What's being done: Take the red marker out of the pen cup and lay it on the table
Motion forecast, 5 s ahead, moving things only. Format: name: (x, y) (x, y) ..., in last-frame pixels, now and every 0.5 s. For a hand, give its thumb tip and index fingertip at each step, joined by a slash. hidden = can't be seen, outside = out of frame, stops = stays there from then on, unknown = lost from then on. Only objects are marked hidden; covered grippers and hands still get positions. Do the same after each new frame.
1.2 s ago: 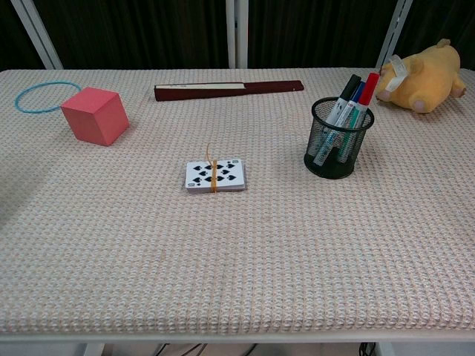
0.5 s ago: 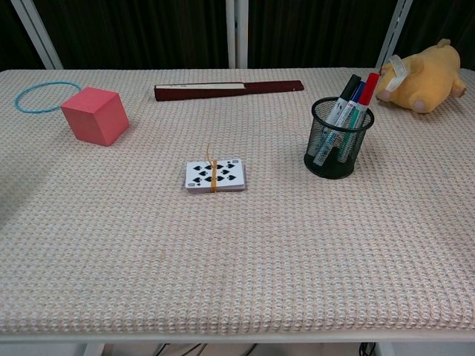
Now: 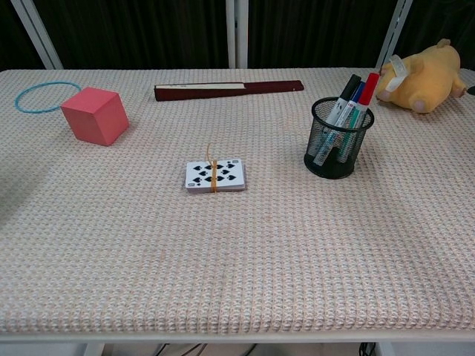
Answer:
red-capped marker: (357, 118) (357, 118) (357, 118) (357, 118) (357, 118) (358, 118) (360, 117) (374, 92) (412, 118) (462, 190) (427, 190)
five-fingered robot hand: (468, 90)/(474, 22) (387, 94)/(365, 40) (370, 92)/(365, 72) (372, 95)/(364, 77) (373, 95)/(359, 78) (374, 92)/(362, 82) (376, 88)/(365, 82) (393, 59)/(382, 55) outside outside (465, 139)/(442, 67)

